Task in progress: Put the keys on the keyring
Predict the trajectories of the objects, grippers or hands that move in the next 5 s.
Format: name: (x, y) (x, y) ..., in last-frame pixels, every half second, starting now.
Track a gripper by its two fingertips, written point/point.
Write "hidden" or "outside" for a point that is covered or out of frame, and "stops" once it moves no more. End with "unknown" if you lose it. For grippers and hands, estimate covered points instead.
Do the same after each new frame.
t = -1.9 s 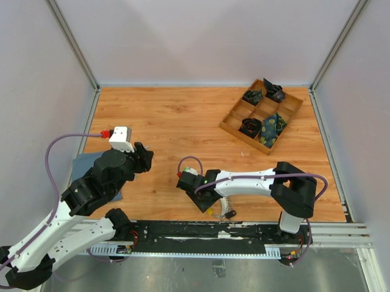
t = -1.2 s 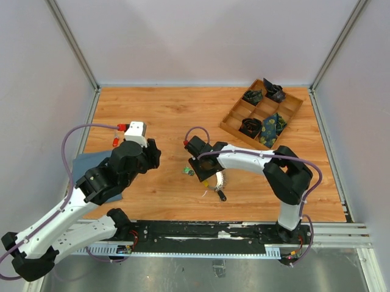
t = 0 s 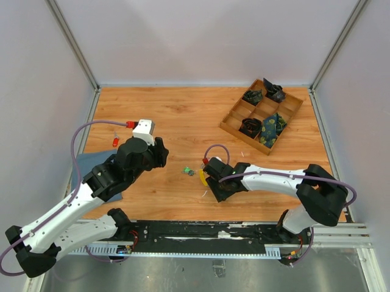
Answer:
large metal keyring with yellow grip: (211, 179) (210, 178) (208, 179) (194, 187) (192, 189) (193, 187) (193, 188) stops
key with black tag: hidden hidden (213, 192) (177, 202) stops
robot's left gripper: (156, 148)/(168, 150) (155, 150)/(167, 151) (153, 151)/(164, 152) (152, 152)/(164, 154) (152, 154)/(163, 155) (144, 153)/(155, 153) (142, 153)/(153, 154) (141, 153)/(152, 154) (141, 153)/(152, 154) (139, 154)/(150, 154) (137, 154)/(149, 154)
robot's right gripper: (218, 198)/(226, 194) (222, 196)/(225, 194) (211, 191)/(213, 190) (189, 193)/(195, 187) (200, 188)/(203, 181) (192, 203)/(192, 197) (180, 201)/(179, 197) (181, 200)/(178, 192) (180, 200)/(177, 193) (177, 201)/(174, 193) (178, 198)/(178, 198)

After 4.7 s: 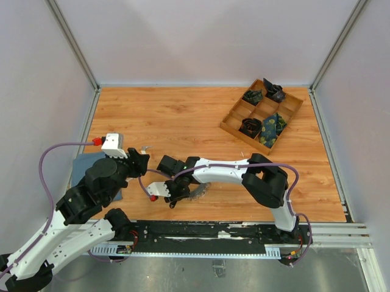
large metal keyring with yellow grip: (198, 189) (194, 187) (184, 180) (199, 157) (209, 148) (211, 145) (212, 142) (211, 143) (212, 143) (212, 147) (208, 155)
key with black tag: (174, 203) (177, 201) (181, 172) (193, 143) (202, 132) (206, 123) (208, 120) (209, 118) (213, 117) (214, 138) (209, 148)
robot's left gripper: (137, 154)/(149, 154) (137, 154)/(149, 154) (148, 153)/(159, 155) (167, 151)/(179, 159) (179, 145)/(191, 158) (189, 137)/(204, 155) (197, 136)/(213, 154) (203, 136)/(213, 146) (206, 139)/(208, 140) (205, 142)/(207, 144) (202, 151)/(204, 153)
robot's right gripper: (178, 200)/(177, 196) (180, 197)/(180, 197) (185, 171)/(185, 170) (196, 144)/(196, 144) (204, 134)/(204, 134) (208, 127)/(208, 127) (209, 124)/(209, 124) (209, 123)/(209, 123) (212, 124)/(212, 124) (218, 121)/(221, 121) (233, 136)/(242, 130)

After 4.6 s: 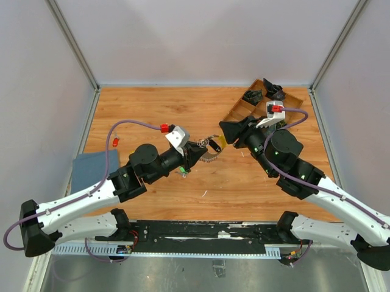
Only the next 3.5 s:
large metal keyring with yellow grip: (212, 148) (207, 157) (207, 158) stops
key with black tag: (214, 145) (207, 149) stops
robot's left gripper: (205, 146)/(207, 148) (201, 154)/(202, 155) stops
robot's right gripper: (222, 121)/(229, 121) (230, 147)/(237, 139) (211, 162)/(212, 154) (207, 155)/(207, 150) (205, 150)/(205, 146) (206, 147)/(206, 144) stops

